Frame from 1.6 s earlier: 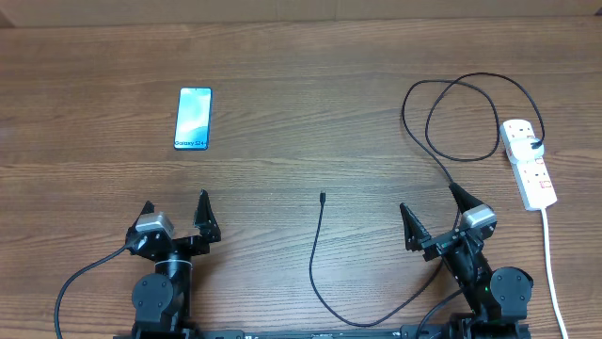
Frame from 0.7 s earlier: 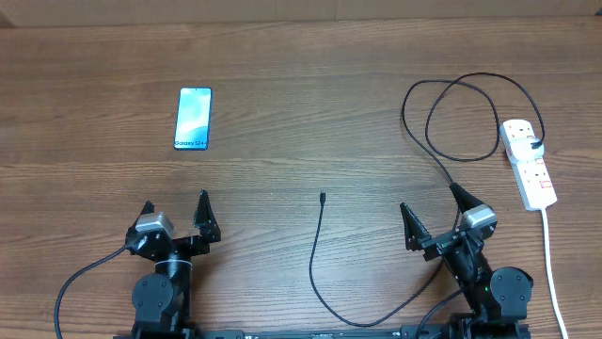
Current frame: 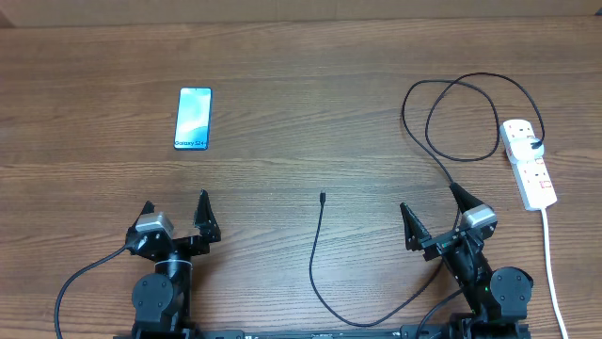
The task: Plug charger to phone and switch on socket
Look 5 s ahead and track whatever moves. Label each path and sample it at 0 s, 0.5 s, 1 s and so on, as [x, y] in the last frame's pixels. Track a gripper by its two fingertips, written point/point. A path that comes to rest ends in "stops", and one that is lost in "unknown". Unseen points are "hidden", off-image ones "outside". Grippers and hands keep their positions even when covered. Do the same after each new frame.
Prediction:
robot's left gripper: [154, 201]/[202, 195] [154, 201]/[202, 195] [154, 201]/[202, 195] [154, 201]/[202, 195] [154, 201]/[202, 195] [155, 197]/[204, 193] [160, 183]/[214, 194] [192, 105]/[249, 130] [235, 125]/[274, 124] [259, 155]/[259, 155] [260, 168]/[260, 168]

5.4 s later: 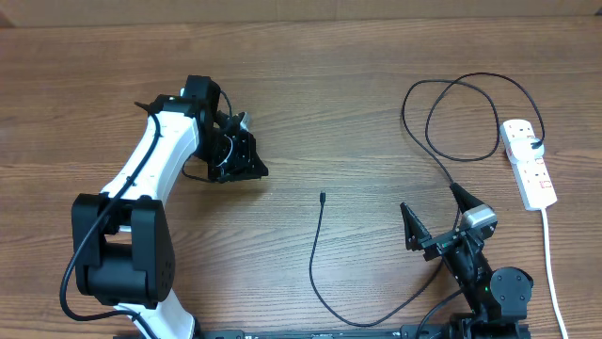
blue-screen smartphone: [193, 119] [193, 119] [193, 119] [193, 119] [193, 119] [193, 119] [193, 119] [193, 119] [195, 121] [203, 128] [218, 139]
robot's left gripper: [262, 172]/[263, 172] [264, 181]/[264, 181] [261, 167]/[261, 167] [221, 109]/[238, 106] [190, 126]/[233, 123] [161, 119]/[203, 113] [167, 104]/[208, 102] [168, 117]/[208, 115] [171, 118]/[209, 117] [191, 141]/[220, 140] [215, 172]/[255, 171]

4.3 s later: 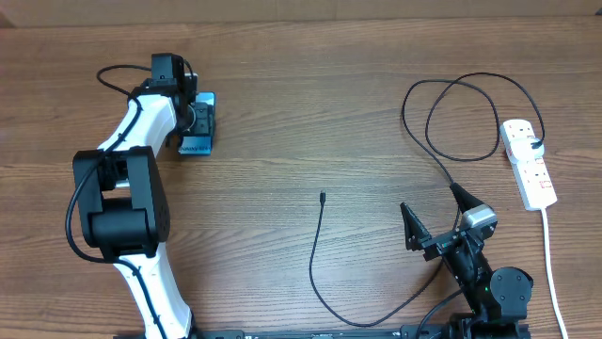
blue-screen smartphone: [198, 123] [212, 135] [226, 146] [238, 155] [238, 155] [240, 156] [240, 156] [238, 157] [253, 170] [264, 181] [264, 181]
robot's left gripper: [183, 126]/[209, 125] [205, 167]/[242, 167] [220, 173]/[260, 171] [217, 161]/[255, 148] [221, 167]/[258, 152] [235, 187]/[271, 178] [231, 181]/[271, 171] [224, 170]/[252, 160] [238, 190]/[268, 184] [246, 190]/[286, 185] [239, 184]/[275, 177]

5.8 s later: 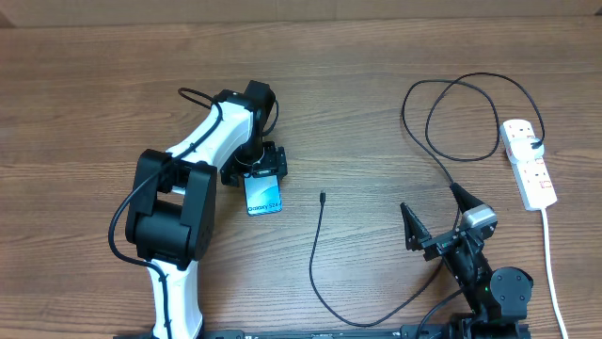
robot's left gripper: [238, 183]/[275, 176] [238, 183]/[275, 176] [237, 180]/[276, 172] [239, 181]/[275, 174] [244, 184]/[277, 179] [245, 184]/[276, 179] [246, 184]/[276, 179] [253, 185]/[282, 177] [251, 190]/[290, 180] [250, 193]/[286, 186] [254, 192]/[283, 187]

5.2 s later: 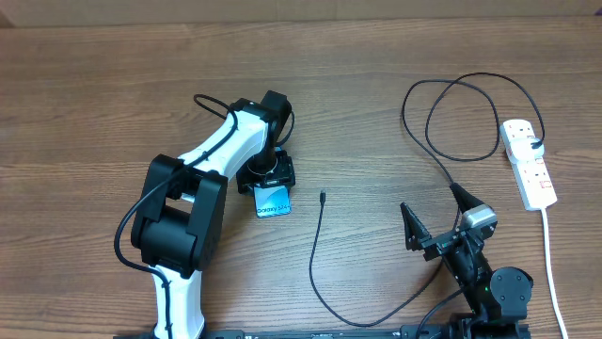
robot's left gripper: [253, 193]/[283, 187] [246, 181]/[280, 174] [243, 177]/[284, 168] [240, 179]/[278, 170] [244, 181]/[284, 173] [249, 187]/[283, 179] [251, 185]/[278, 178] [259, 180]/[288, 174] [261, 179]/[292, 172] [244, 175]/[283, 165] [236, 177]/[275, 165]
robot's right gripper: [405, 203]/[451, 185] [405, 203]/[451, 185] [403, 205]/[443, 188] [391, 218]/[422, 196] [389, 221]/[418, 198] [388, 223]/[413, 202] [391, 216]/[416, 206] [380, 174]/[405, 176] [320, 187]/[334, 188] [296, 195]/[309, 194] [313, 199]/[319, 200]

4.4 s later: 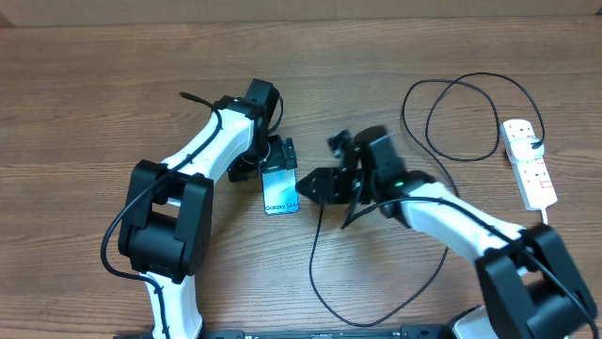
robot's left gripper: [247, 175]/[287, 165] [235, 177]/[274, 164] [238, 178]/[277, 166] [250, 173]/[289, 164] [258, 173]/[294, 166] [263, 177]/[291, 172] [248, 174]/[283, 169] [262, 169]/[300, 167] [271, 169]/[308, 170] [269, 170]/[300, 171] [249, 167]/[286, 165]
robot's right gripper: [299, 187]/[317, 187] [310, 199]/[318, 200] [330, 187]/[336, 189] [311, 185]/[334, 189] stops

